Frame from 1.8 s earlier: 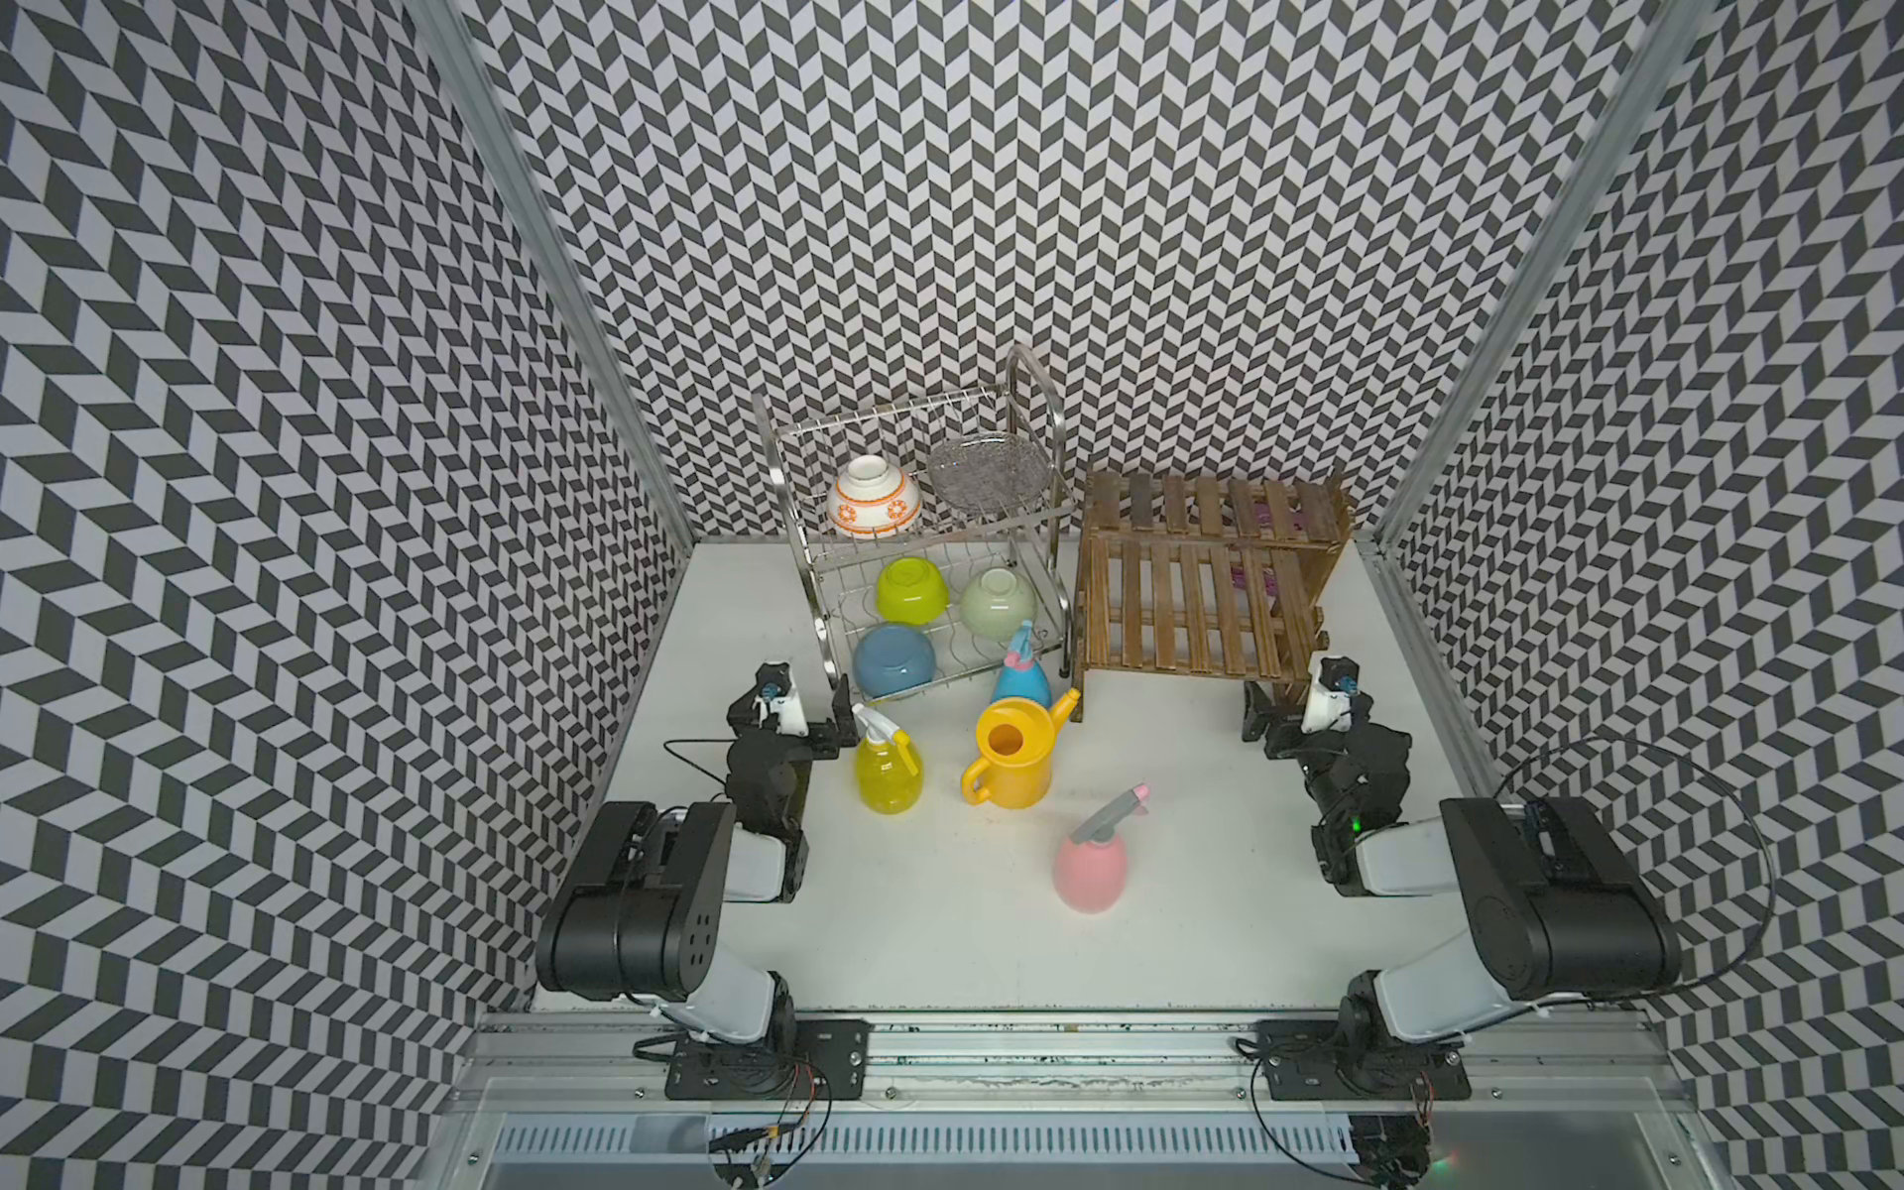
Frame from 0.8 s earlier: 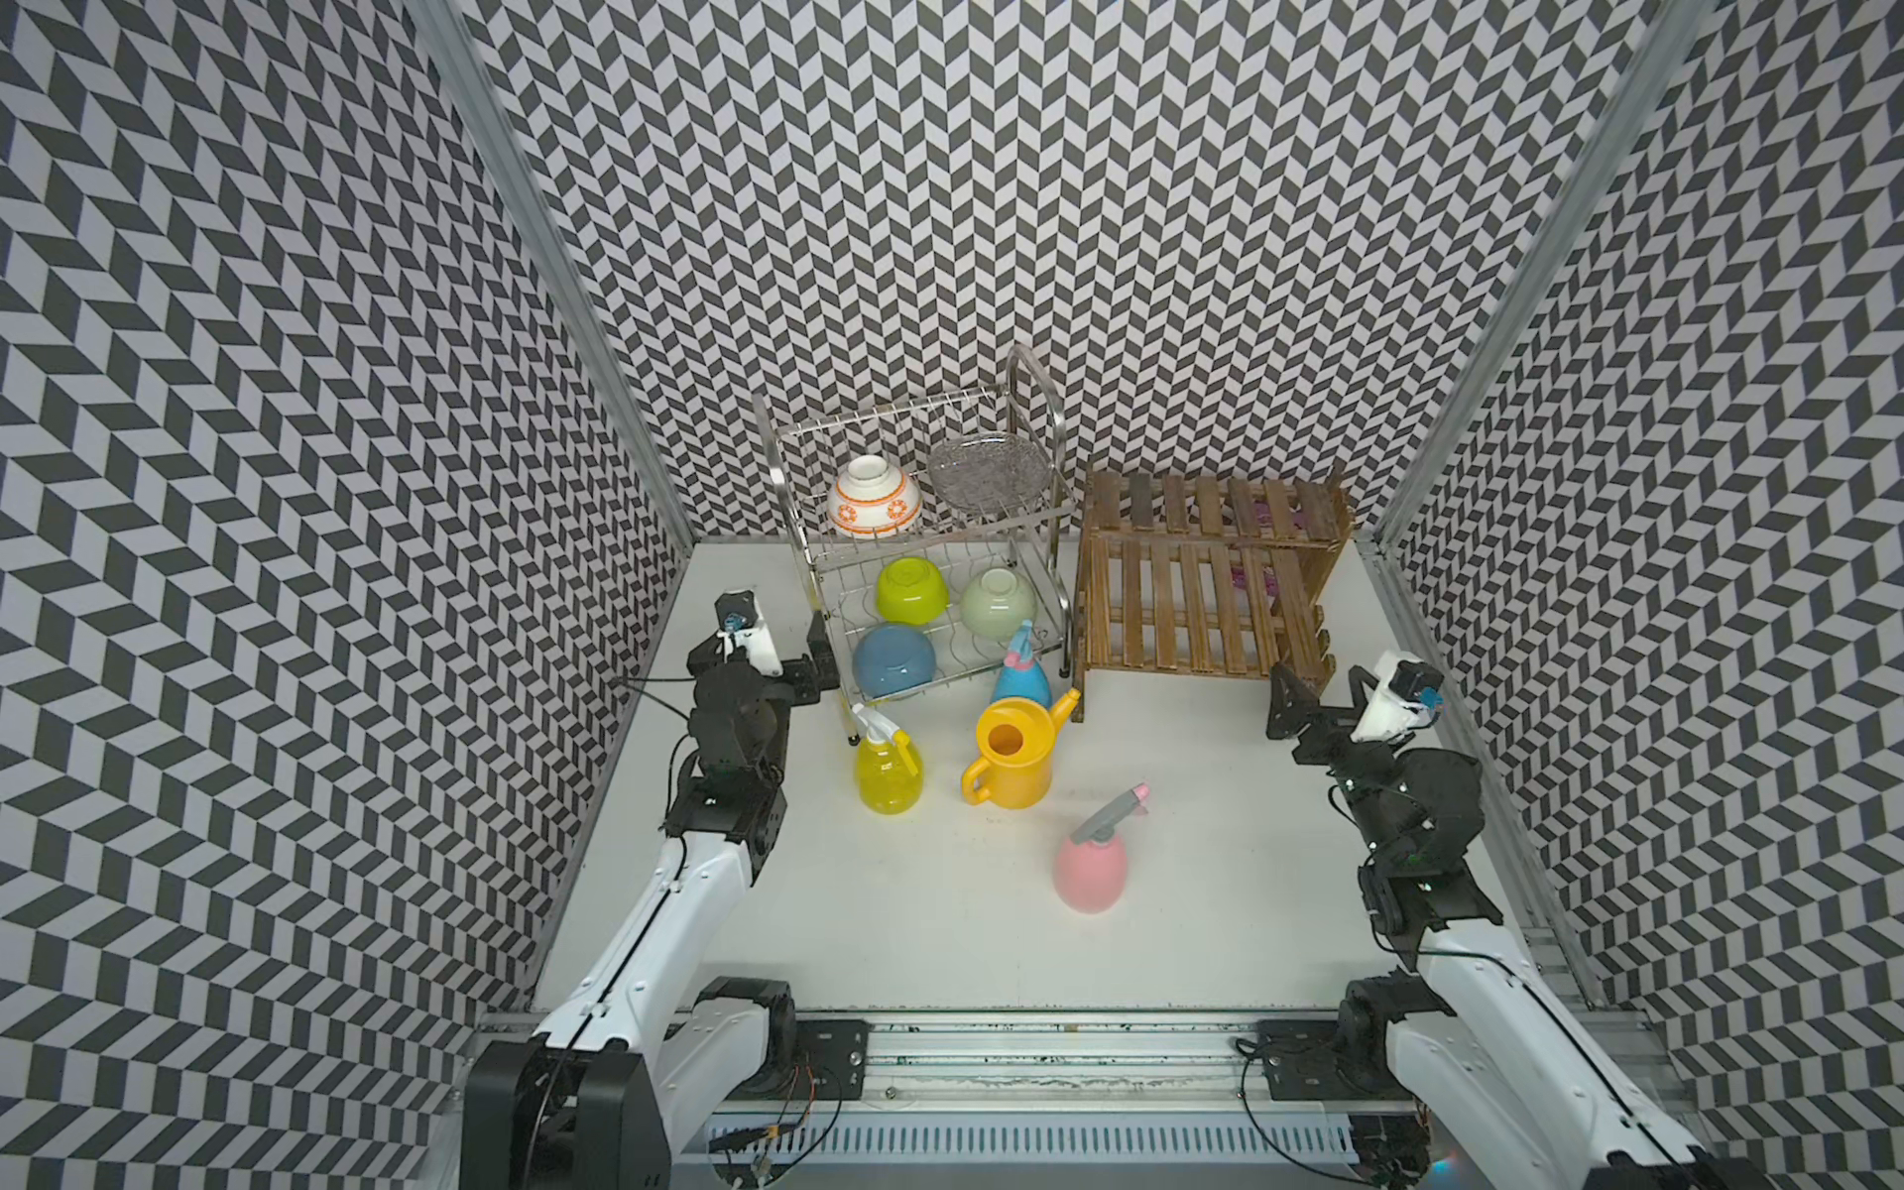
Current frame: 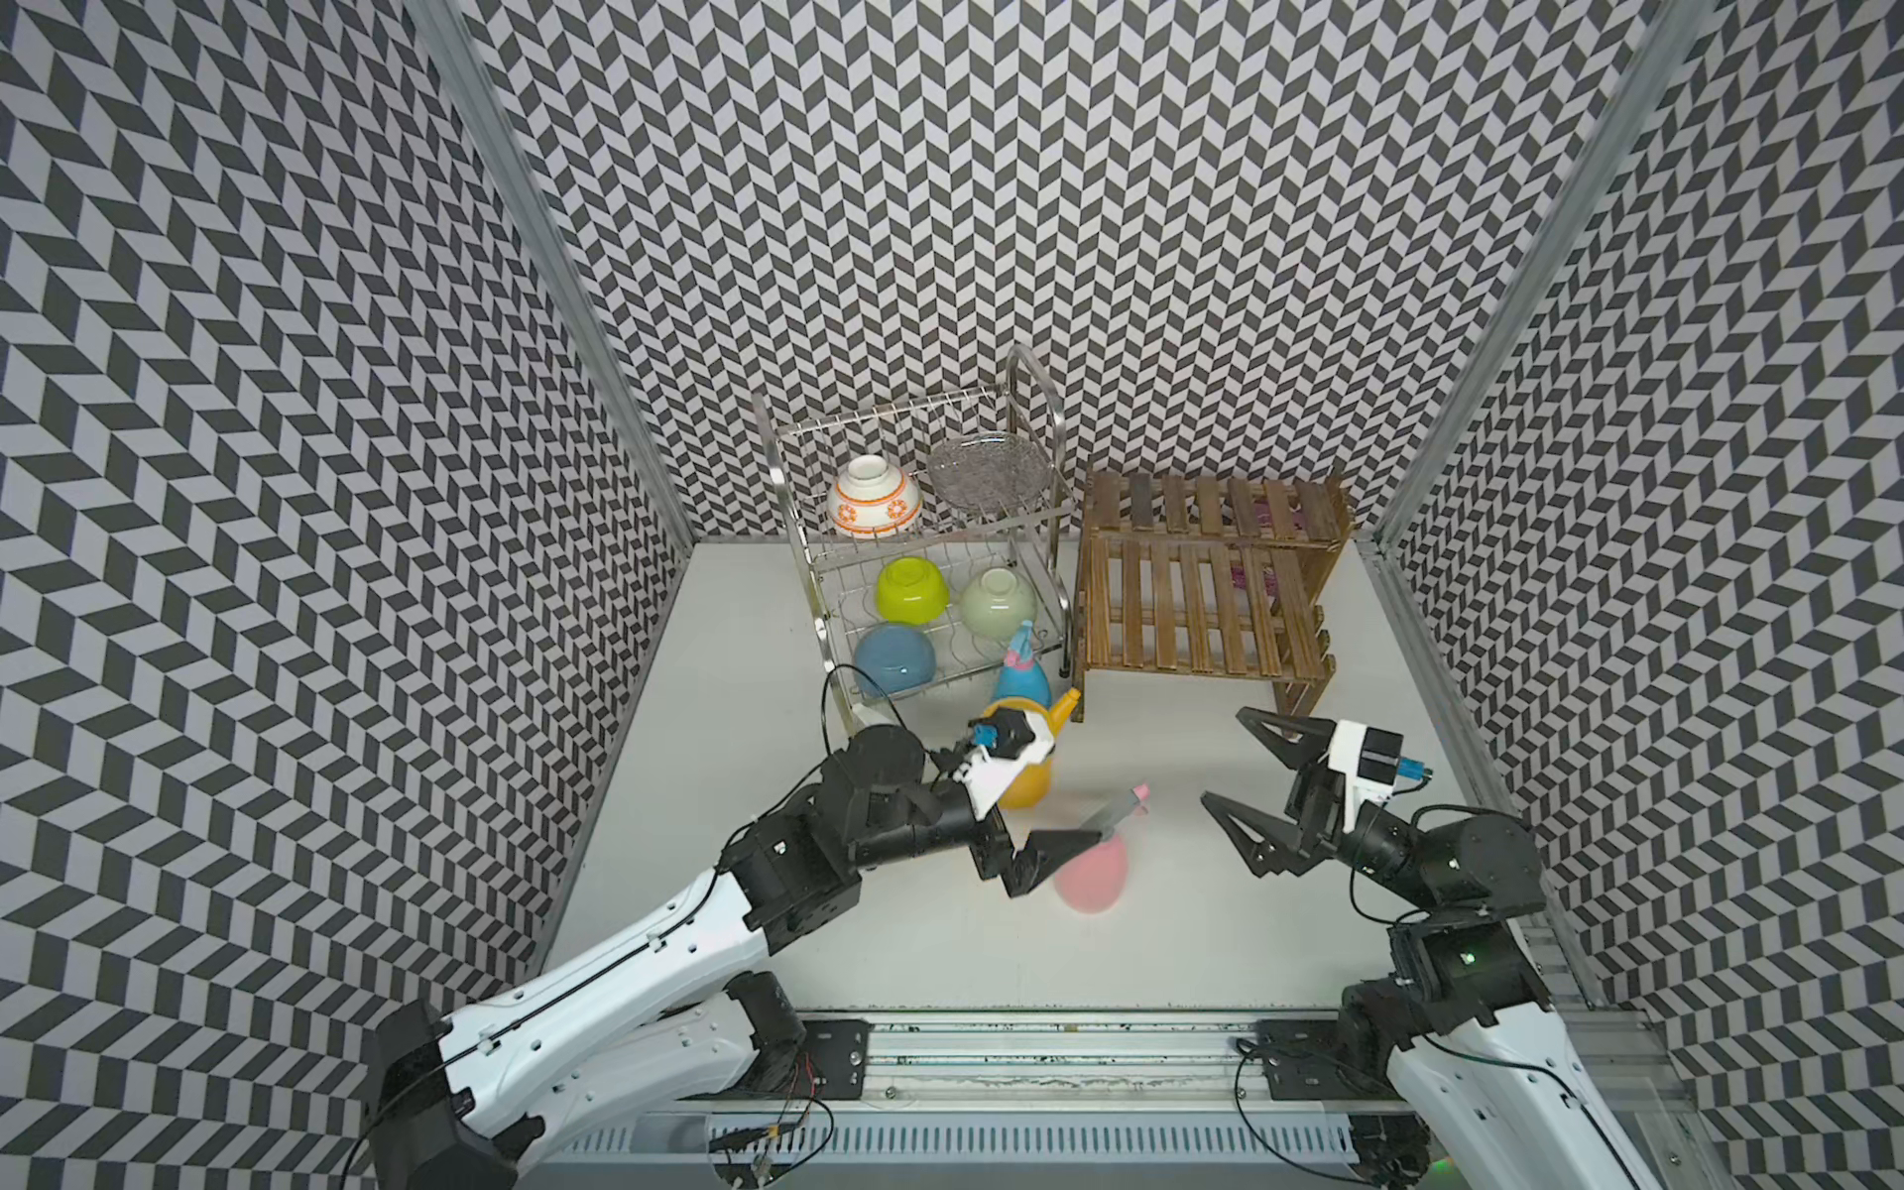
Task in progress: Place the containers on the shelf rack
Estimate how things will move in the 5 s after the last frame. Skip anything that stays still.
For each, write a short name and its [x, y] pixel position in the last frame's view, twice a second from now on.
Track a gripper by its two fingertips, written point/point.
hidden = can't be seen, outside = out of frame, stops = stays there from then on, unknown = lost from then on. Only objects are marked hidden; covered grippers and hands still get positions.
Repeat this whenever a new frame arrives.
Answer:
robot's left gripper: [1051, 743]/[1094, 828] [1086, 795]/[1113, 870] [1085, 810]/[1100, 848] [1100, 827]/[1107, 849] [1092, 810]/[1110, 851] [1108, 812]/[1121, 841] [1106, 820]/[1111, 832] [1075, 825]/[1077, 839] [1077, 826]/[1078, 841] [1079, 829]/[1080, 844] [1079, 802]/[1086, 860]
robot's right gripper: [1205, 793]/[1239, 715] [1188, 812]/[1213, 731] [1194, 797]/[1224, 725] [1178, 796]/[1200, 729] [1188, 812]/[1212, 737] [1185, 812]/[1210, 740] [1179, 813]/[1203, 742] [1141, 872]/[1129, 773] [1103, 860]/[1097, 801] [1103, 845]/[1100, 813] [1105, 837]/[1104, 821]

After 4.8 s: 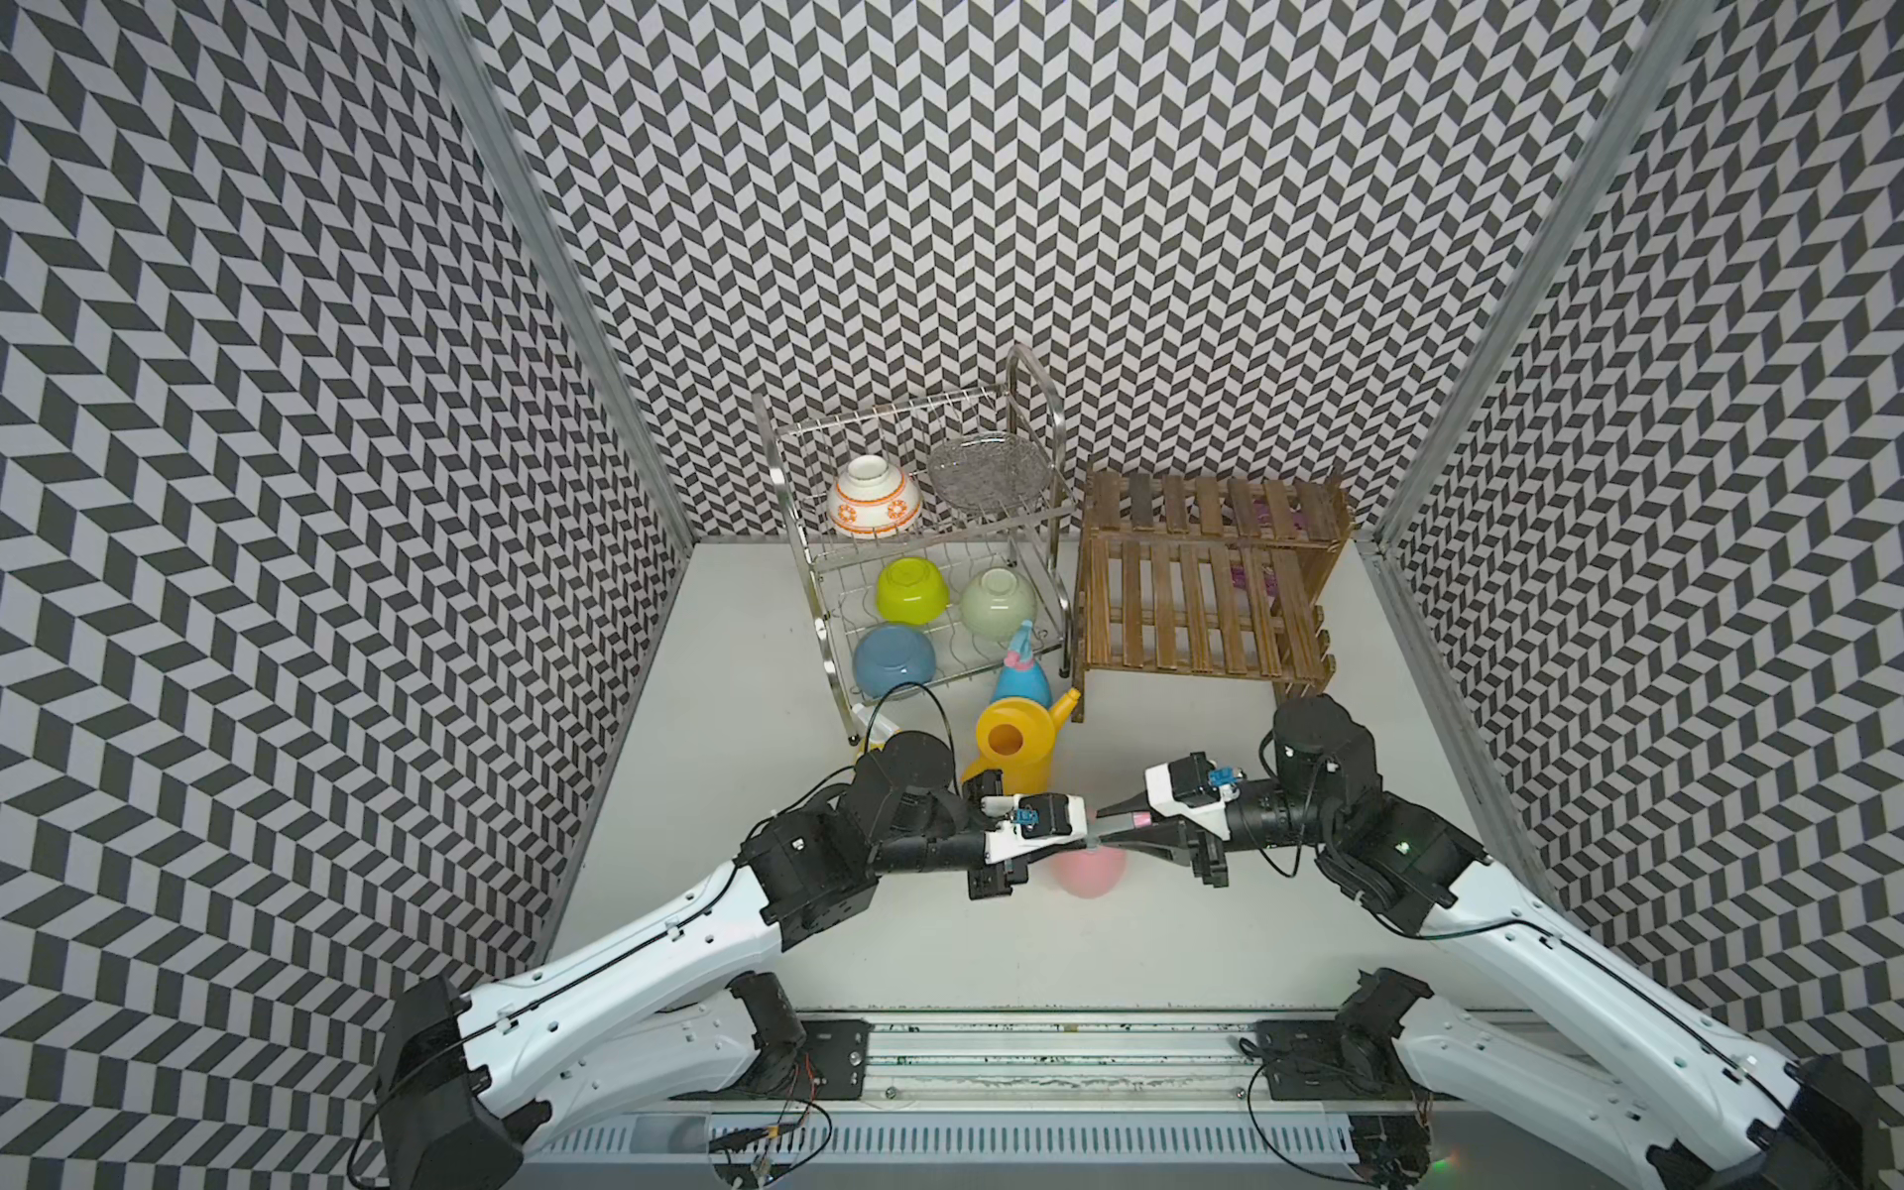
pink spray bottle: [1095, 854] [1115, 822] [1166, 654] [1183, 502] [1148, 449] stops
robot's left gripper: [1081, 826]/[1083, 841] [1018, 719]/[1062, 830] [922, 686]/[1003, 750] [941, 696]/[1018, 760] [932, 696]/[1010, 760] [930, 700]/[1008, 763] [929, 700]/[1007, 763] [929, 699]/[1007, 763] [938, 705]/[1013, 773] [999, 720]/[1064, 788] [1002, 711]/[1073, 752]
robot's right gripper: [1103, 840]/[1101, 820] [1129, 819]/[1129, 802] [1244, 634]/[1256, 626] [1228, 429]/[1242, 429] [1172, 357]/[1186, 356] [1154, 375]/[1168, 373] [1137, 383]/[1169, 379] [1115, 387]/[1192, 378] [1210, 477]/[1306, 458] [1232, 748]/[1295, 703] [1205, 794]/[1241, 755]

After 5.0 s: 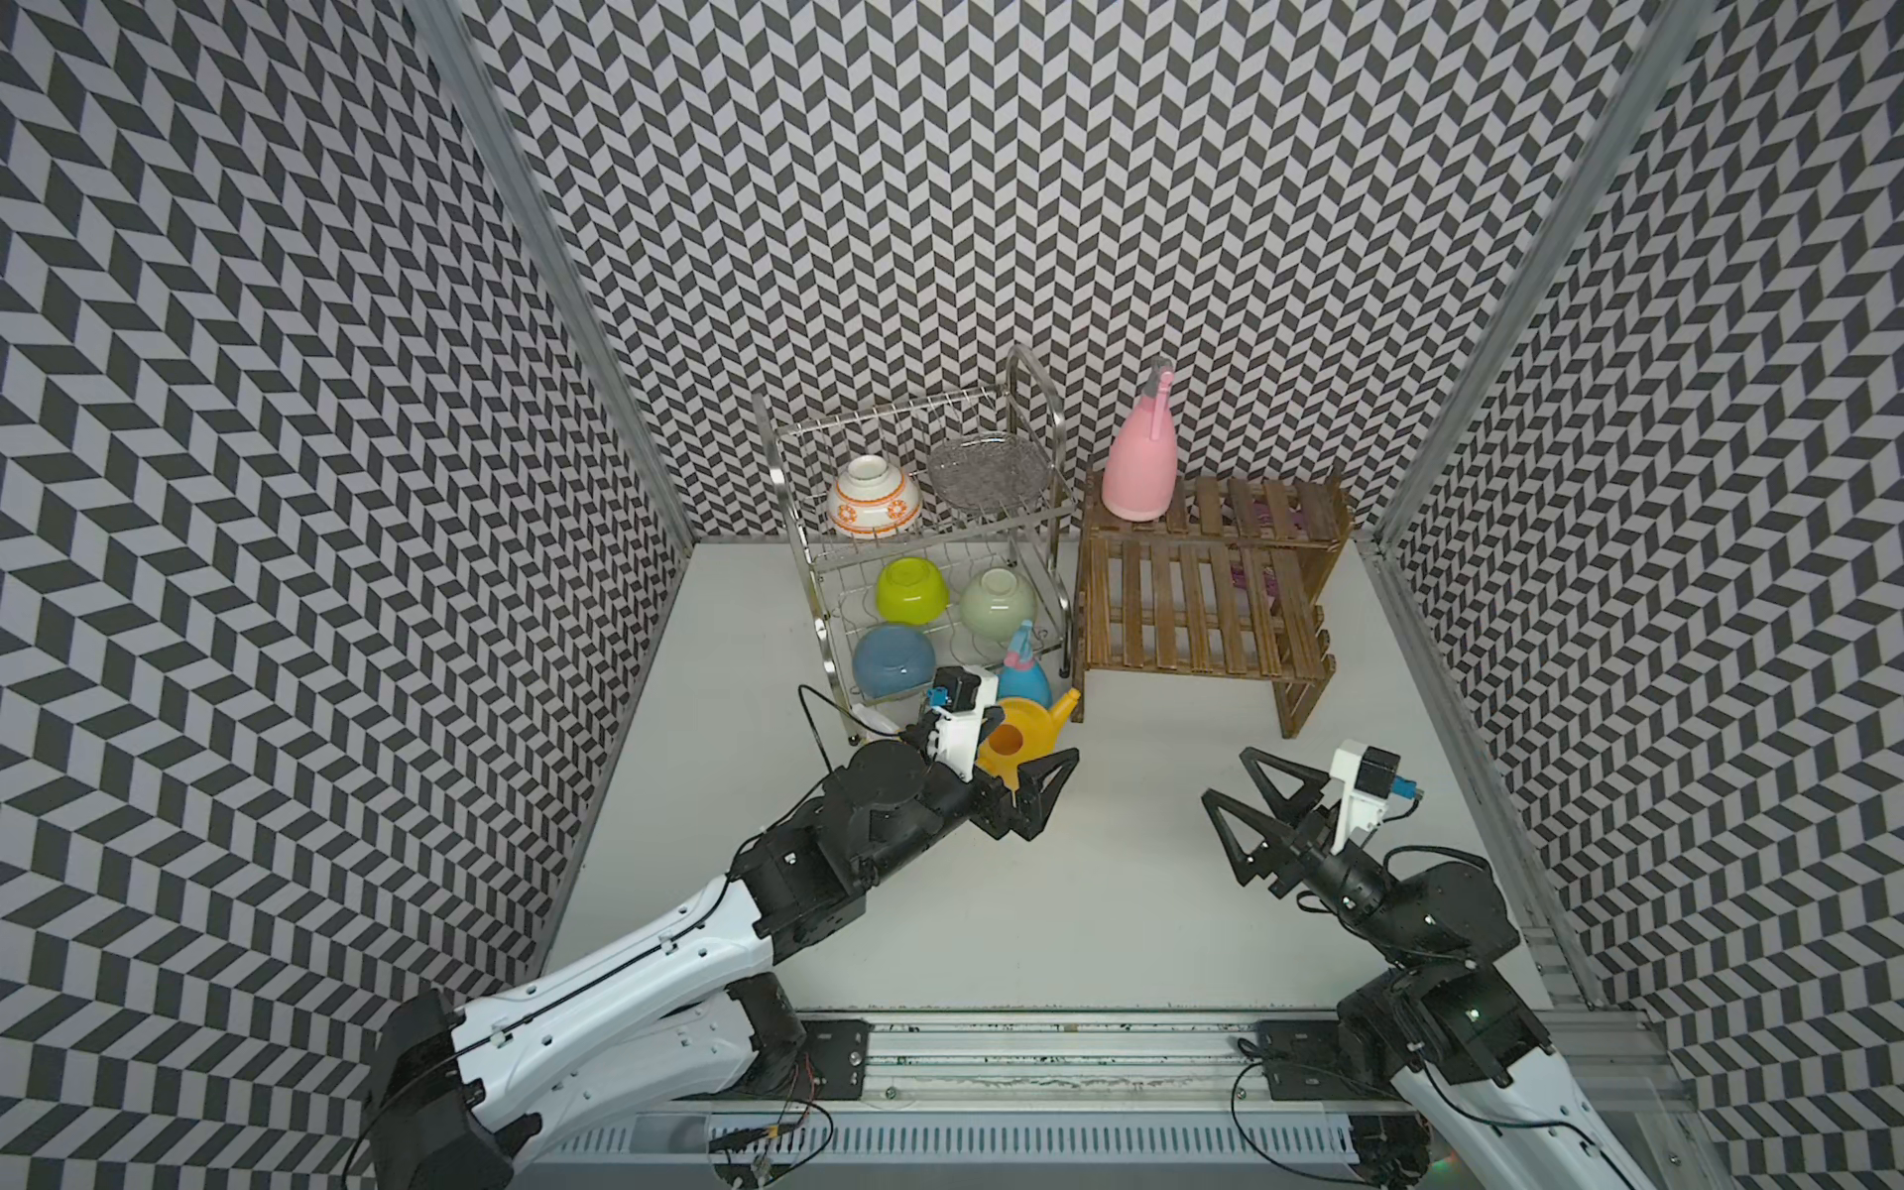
yellow watering can: [1017, 753] [1017, 753] [1017, 753] [1017, 753] [1017, 753] [1033, 766] [1052, 784] [1074, 800] [1098, 809] [1102, 808] [1114, 802]
robot's left gripper: [1002, 711]/[1073, 752] [996, 719]/[1069, 756] [1011, 724]/[1077, 745] [973, 723]/[1020, 726] [967, 730]/[1005, 738] [975, 735]/[1001, 742] [997, 744]/[1014, 749] [1032, 784]/[1059, 789] [1060, 794]/[1111, 801] [1035, 837]/[1080, 849] [1078, 868]/[1122, 888]

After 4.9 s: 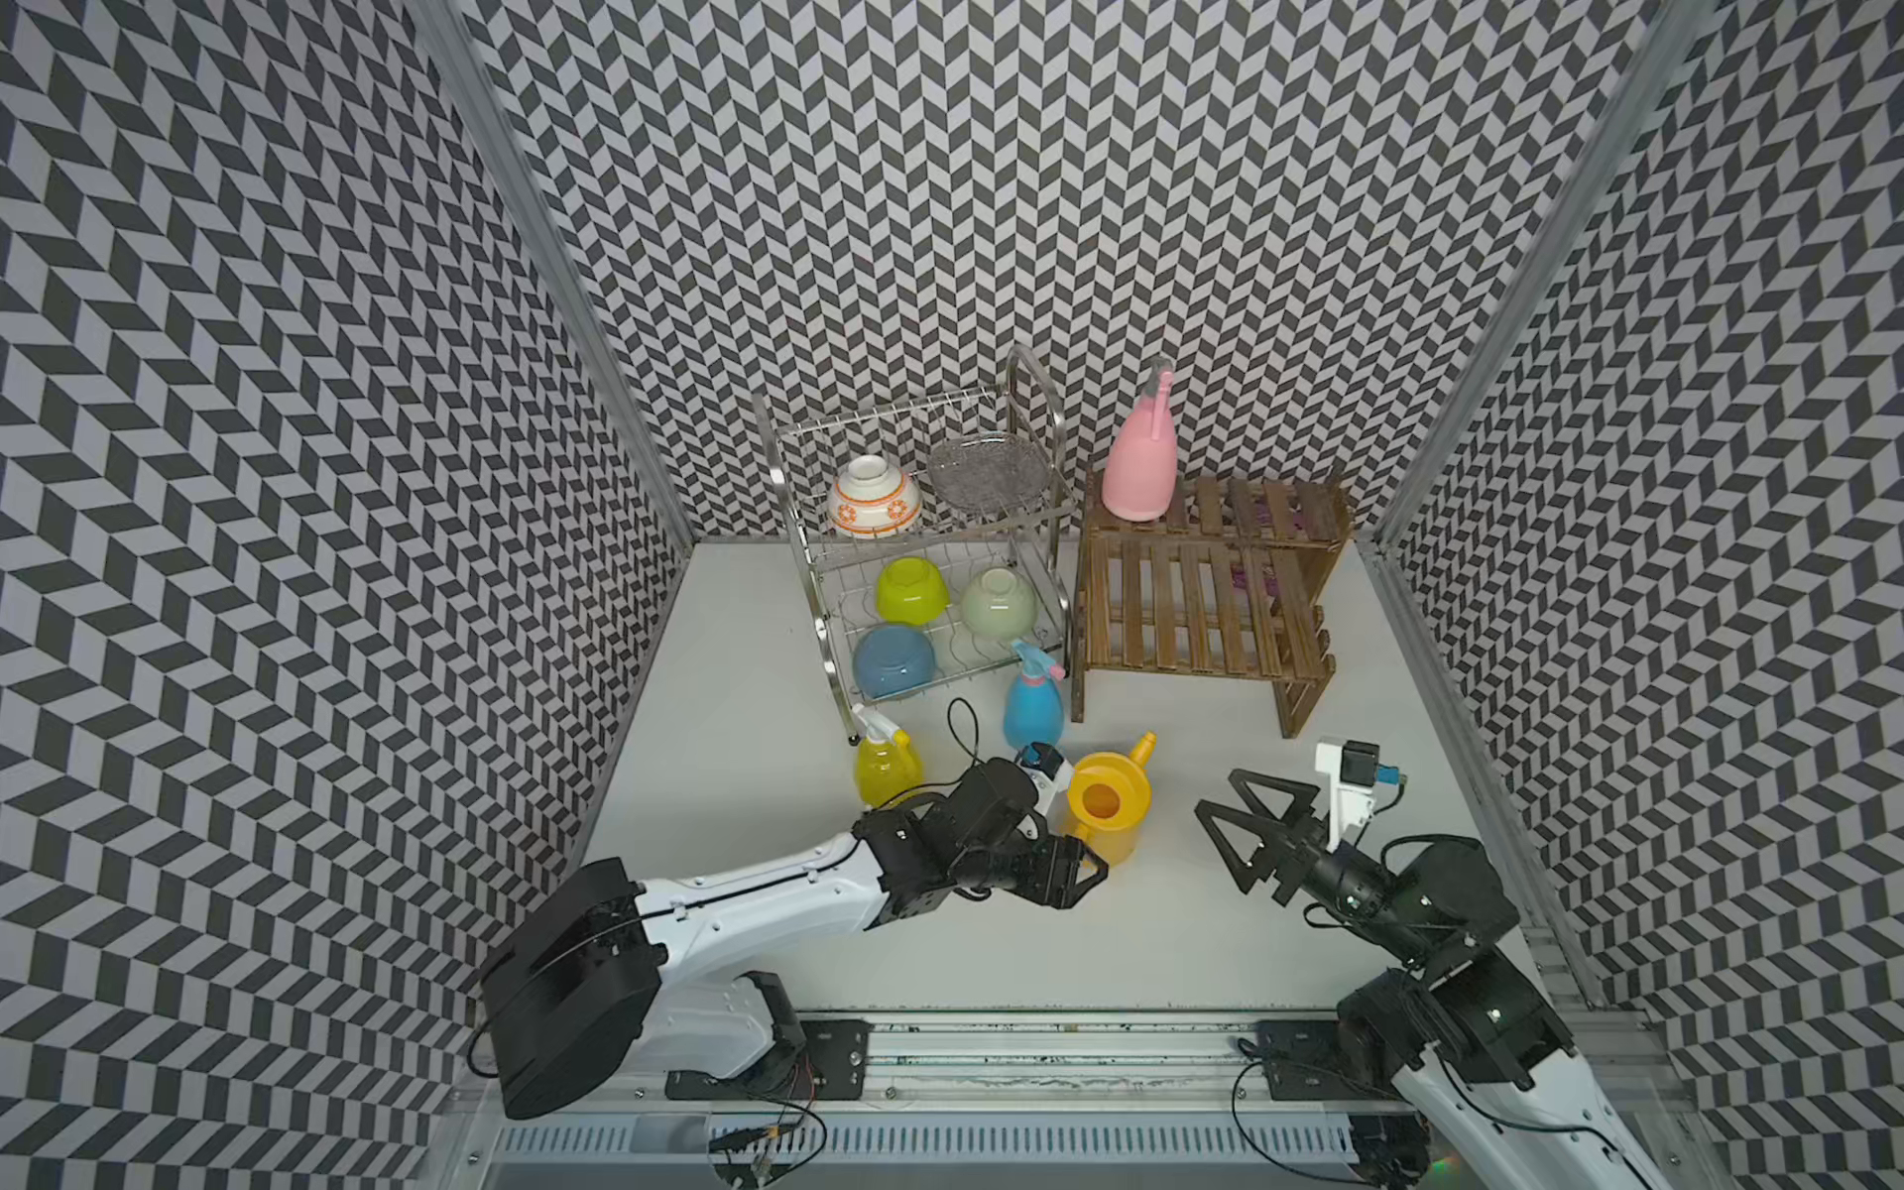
yellow watering can: [1110, 803] [1122, 800] [1122, 800] [1126, 793] [1137, 775] [1148, 757] [1181, 702] [1249, 589] [1275, 486] [1285, 456] [1271, 467]
robot's left gripper: [1061, 857]/[1106, 874] [1133, 867]/[1177, 899] [1005, 740]/[1070, 778] [985, 722]/[1052, 750] [977, 721]/[1044, 749] [968, 717]/[1035, 742] [952, 707]/[1016, 729] [971, 711]/[1036, 739] [980, 719]/[1042, 755] [964, 720]/[1024, 760] [965, 724]/[1025, 763]
robot's right gripper: [1198, 806]/[1230, 777] [1210, 791]/[1250, 772] [1161, 825]/[1188, 813] [1102, 867]/[1149, 860] [1122, 836]/[1143, 837] [1141, 823]/[1153, 821] [1185, 796]/[1195, 791] [1250, 658]/[1263, 657] [1288, 516]/[1302, 515] [1299, 503]/[1315, 503] [1284, 508]/[1300, 507]

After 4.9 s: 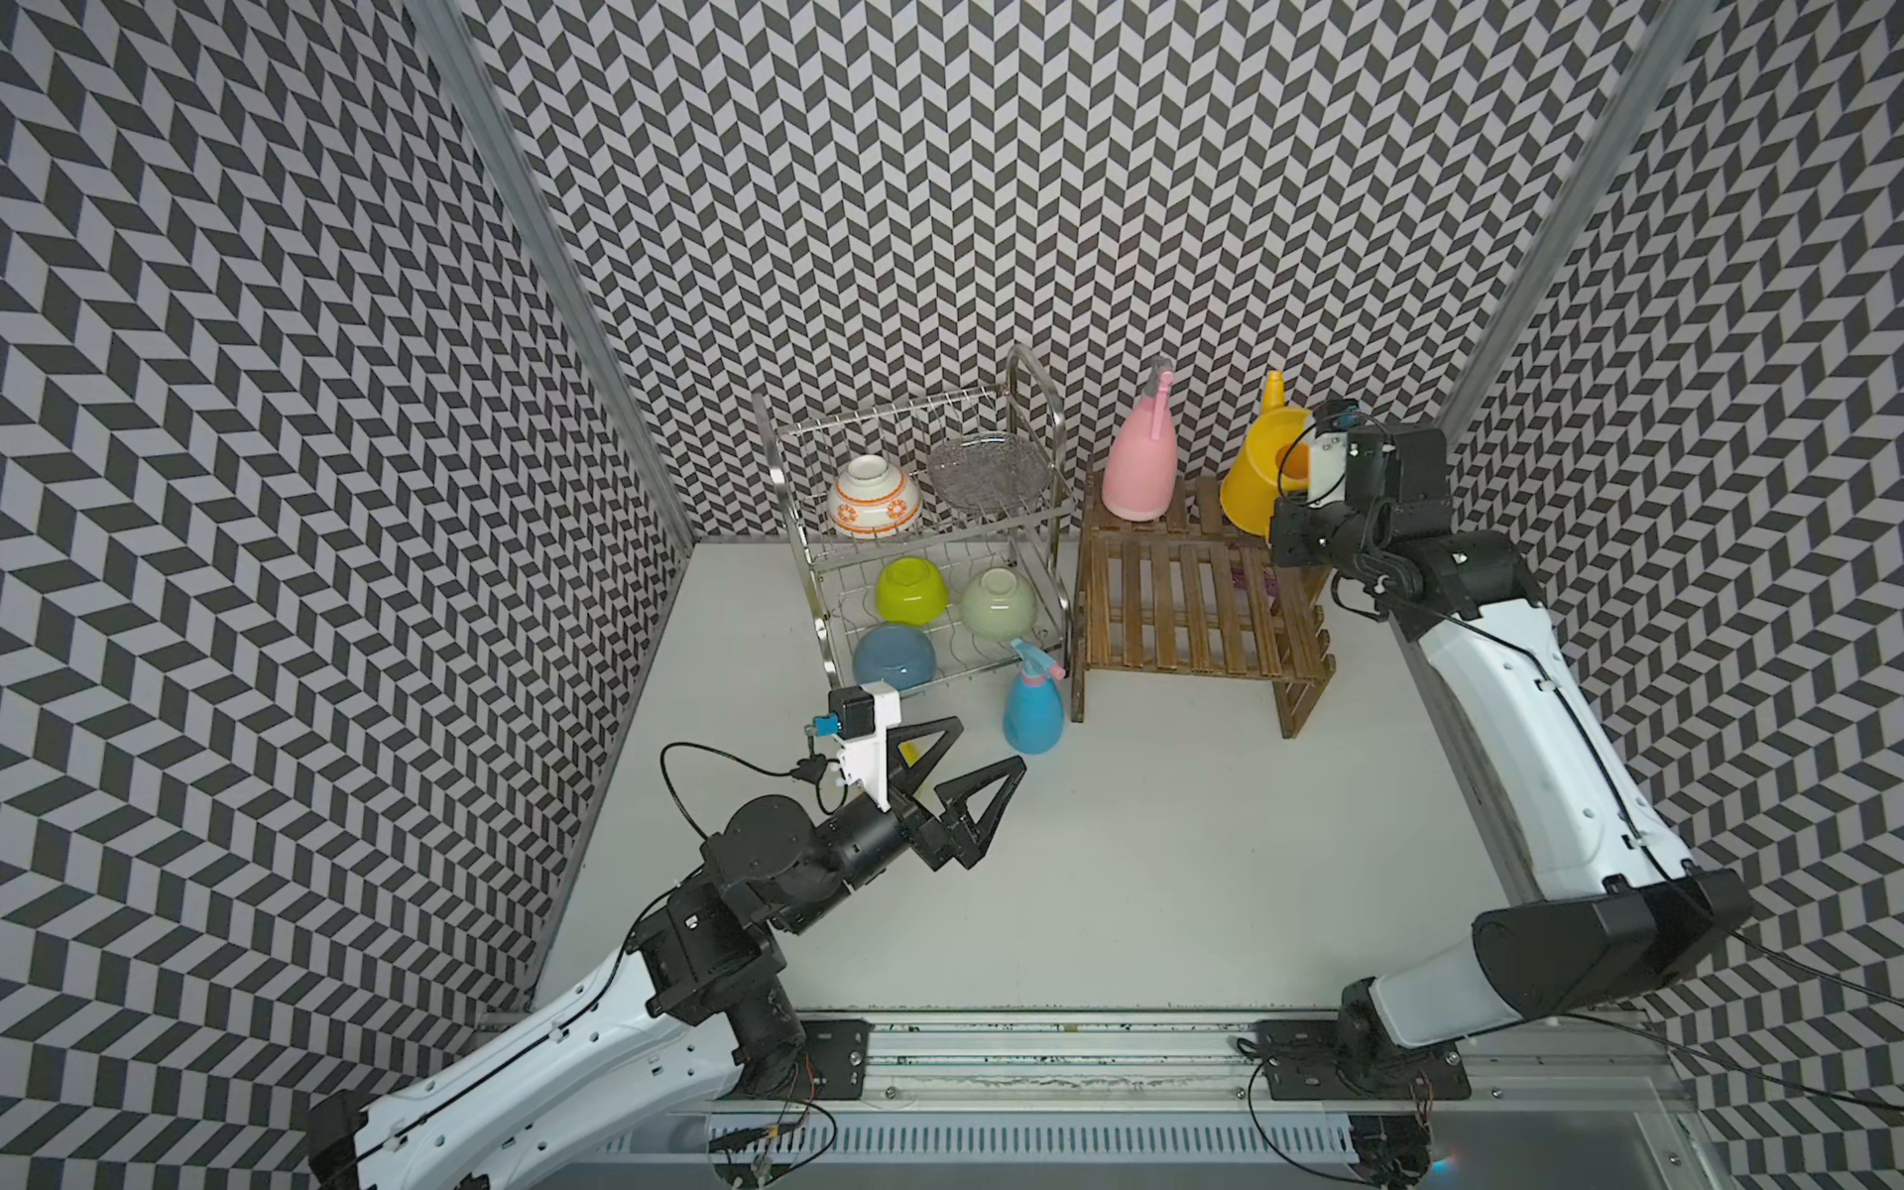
robot's left gripper: [963, 723]/[1022, 762] [969, 725]/[1030, 763] [974, 726]/[1037, 763] [978, 721]/[1041, 759] [974, 710]/[1033, 746] [965, 715]/[1020, 737] [950, 718]/[1010, 727] [919, 699]/[987, 709] [893, 693]/[962, 703] stops
robot's right gripper: [1285, 508]/[1300, 507] [1280, 495]/[1307, 493] [1282, 490]/[1300, 489] [1270, 485]/[1312, 482] [1307, 518]/[1365, 508] [1184, 819]/[1210, 721] [1123, 816]/[1145, 727] [1065, 713]/[1107, 666] [1031, 674]/[1066, 648] [1023, 664]/[1043, 649] [1024, 666]/[1032, 660]

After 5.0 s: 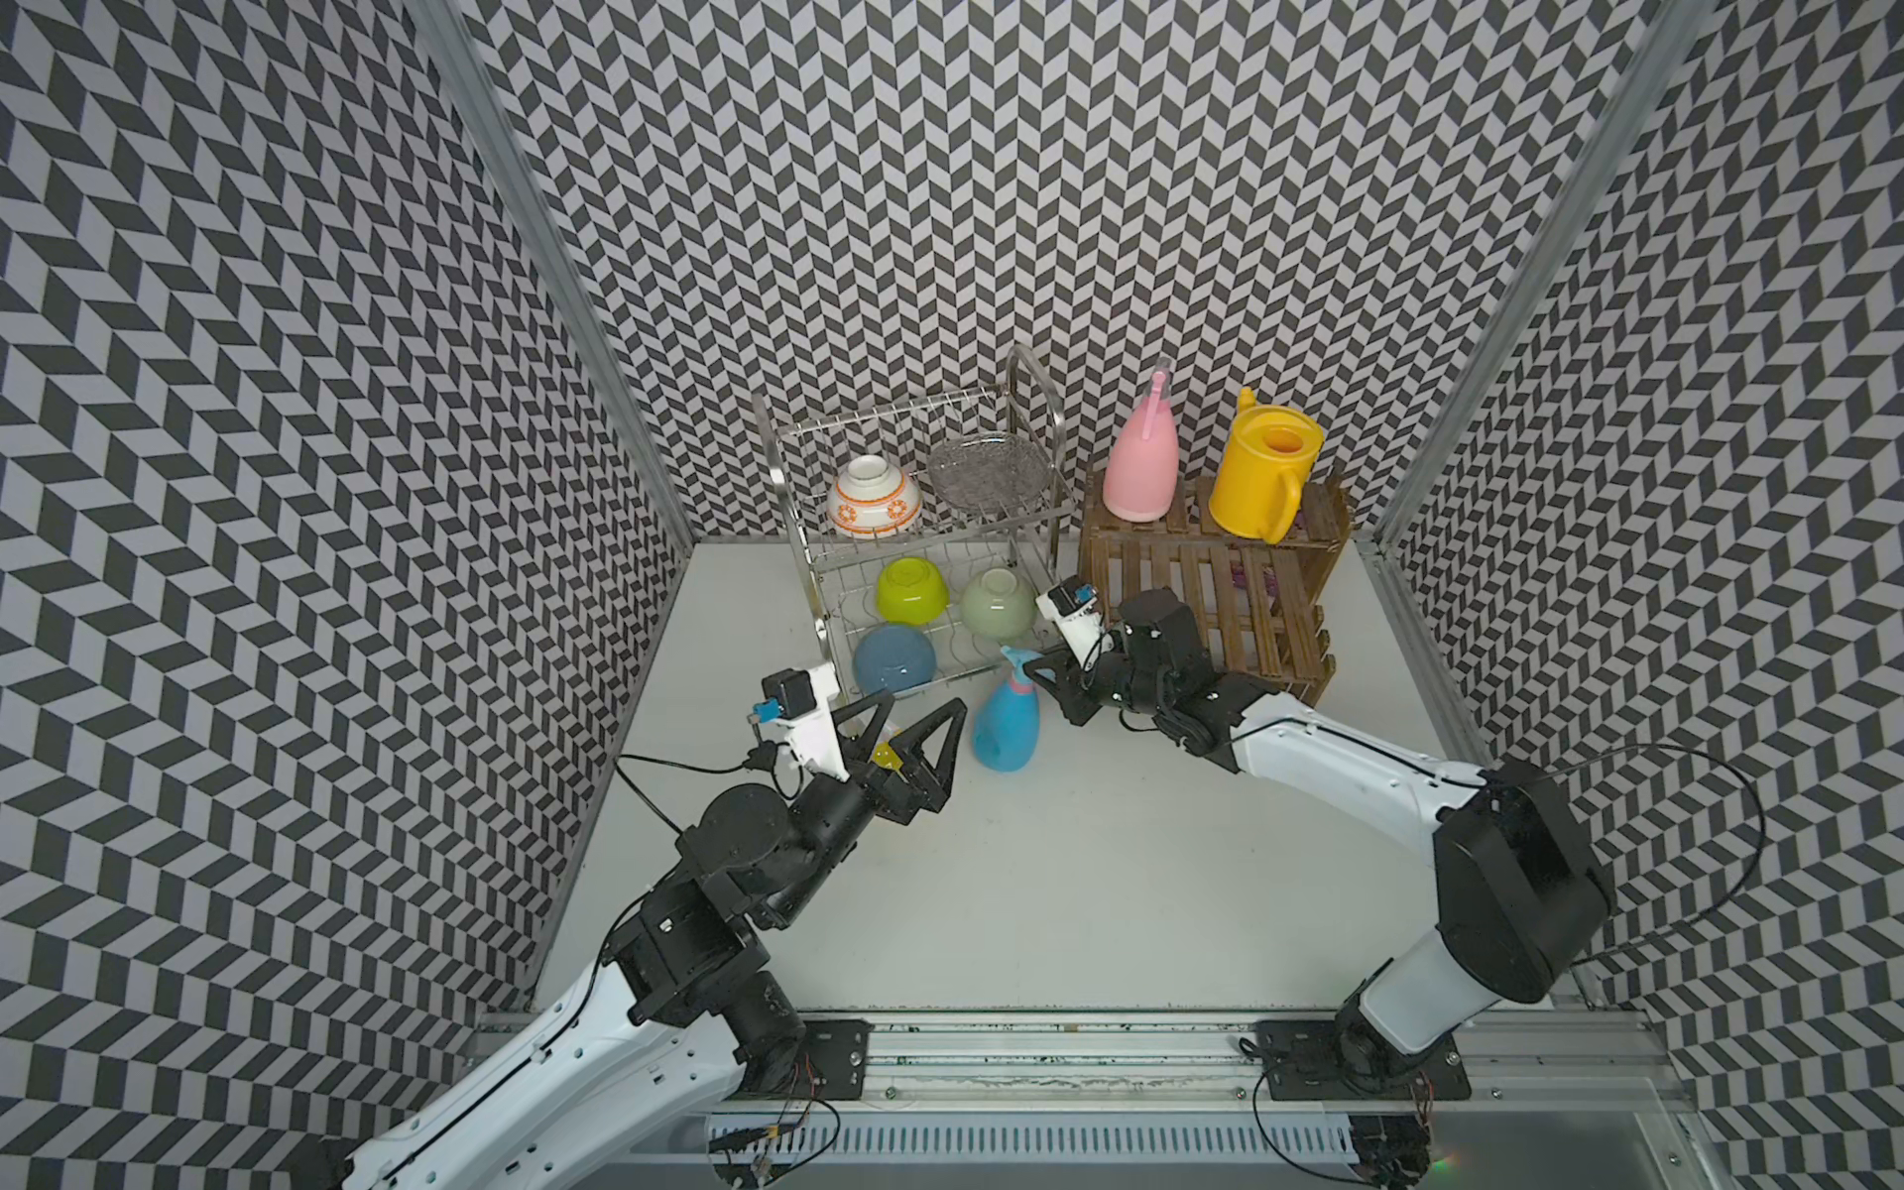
blue spray bottle: [1009, 717] [1035, 705] [1142, 643] [1133, 619] [1122, 607] [1125, 598] stops
robot's right gripper: [1024, 666]/[1032, 660] [1076, 664]/[1083, 656] [1202, 636]/[1213, 626] [1170, 583]/[1181, 577] [1141, 560]/[1152, 553] [1140, 550]/[1150, 544] [1126, 552]/[1152, 538] [1126, 552]/[1167, 529] [1191, 600]/[1245, 569] [1200, 712]/[1234, 661] [1090, 792]/[1106, 731]

